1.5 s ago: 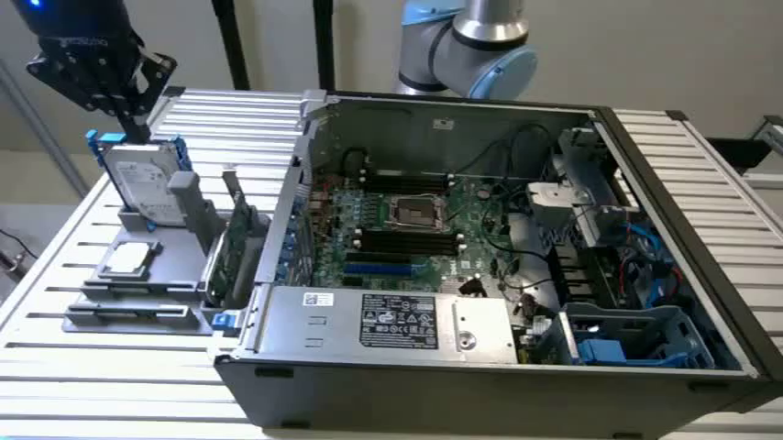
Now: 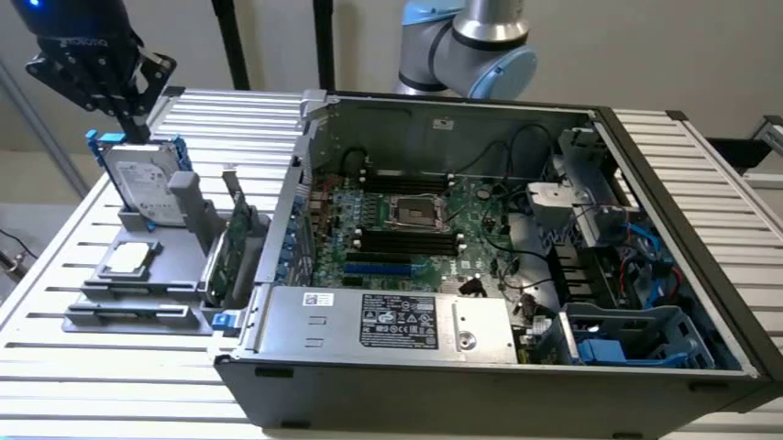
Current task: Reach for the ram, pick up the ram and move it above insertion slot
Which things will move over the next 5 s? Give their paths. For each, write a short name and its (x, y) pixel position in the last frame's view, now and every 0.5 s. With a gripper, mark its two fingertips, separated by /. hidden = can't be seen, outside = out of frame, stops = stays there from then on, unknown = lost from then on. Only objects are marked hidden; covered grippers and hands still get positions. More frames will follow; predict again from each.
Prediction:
gripper: (144, 140)/(143, 140) (137, 149)/(137, 149) (128, 163)/(128, 163) (119, 175)/(118, 175) (109, 185)/(109, 185) (96, 192)/(96, 192) (85, 201)/(85, 201) (74, 209)/(74, 209) stops

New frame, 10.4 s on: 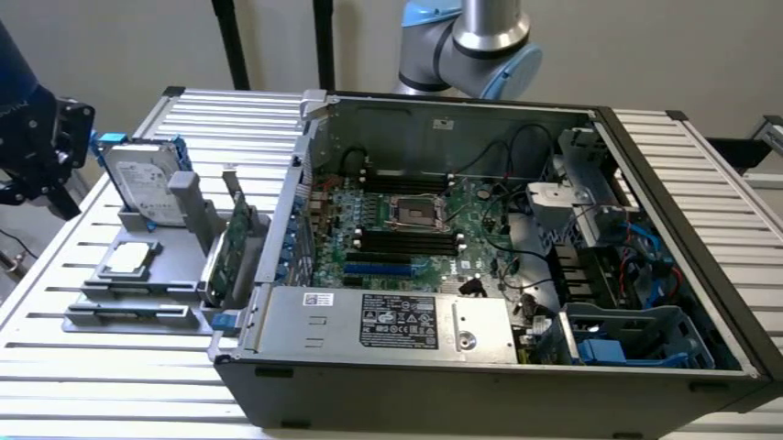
gripper: (69, 215)/(68, 216) (70, 216)/(70, 217) (72, 218)/(72, 218) (74, 219)/(73, 219) (75, 220)/(74, 220) (76, 218)/(73, 222) (82, 215)/(70, 230) (88, 219)/(72, 239) (92, 225)/(77, 246) (96, 231)/(81, 252) (100, 238)/(85, 258)

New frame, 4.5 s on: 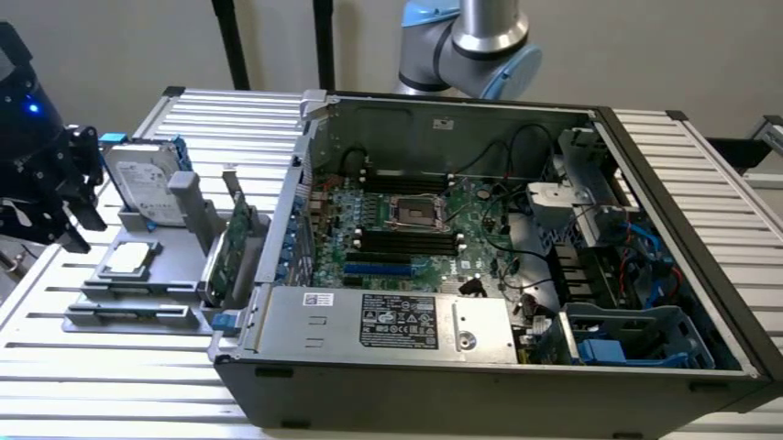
gripper: (96, 231)/(81, 252) (100, 238)/(85, 258) (102, 244)/(88, 265) (105, 251)/(91, 272) (107, 257)/(93, 278) (109, 264)/(96, 285) (112, 272)/(98, 293) (114, 278)/(101, 299) (117, 283)/(105, 304) (120, 288)/(108, 309) (123, 293)/(111, 313)

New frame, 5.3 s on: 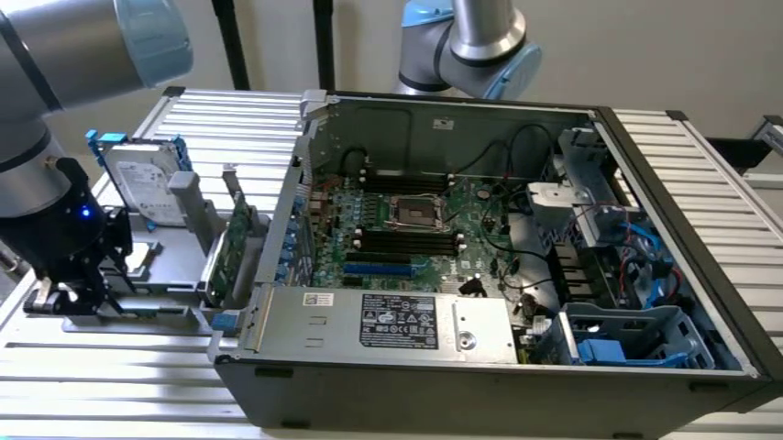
gripper: (125, 295)/(114, 316) (128, 299)/(117, 320) (130, 299)/(119, 320) (131, 301)/(121, 321) (133, 302)/(123, 322) (134, 303)/(125, 323) (137, 304)/(127, 324) (139, 305)/(130, 325) (140, 305)/(131, 325) (140, 306)/(132, 325) (135, 314)/(134, 318)

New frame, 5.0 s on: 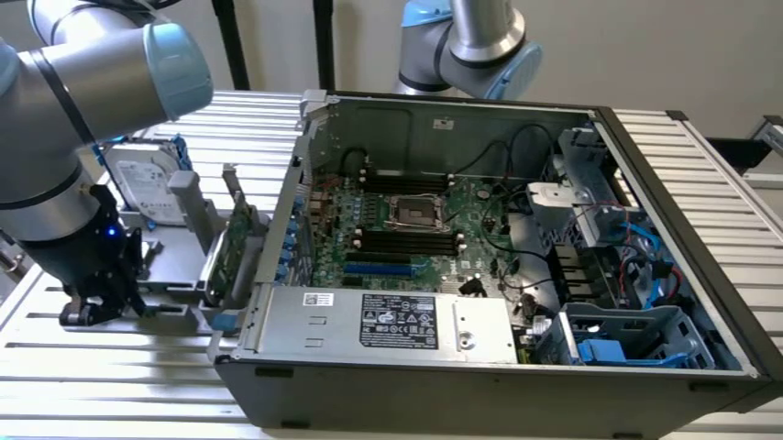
green RAM stick: (127, 313) (127, 313) (127, 312) (126, 311) (124, 308) (121, 304) (118, 299) (115, 295) (110, 284) (112, 272) (119, 262)
gripper: (135, 314)/(134, 318) (135, 314)/(134, 317) (135, 314)/(134, 317) (134, 314)/(133, 316) (132, 311)/(131, 314) (130, 309)/(129, 312) (128, 305)/(126, 308) (123, 297)/(121, 300) (116, 286)/(115, 289) (117, 274)/(115, 277) (125, 261)/(124, 263)

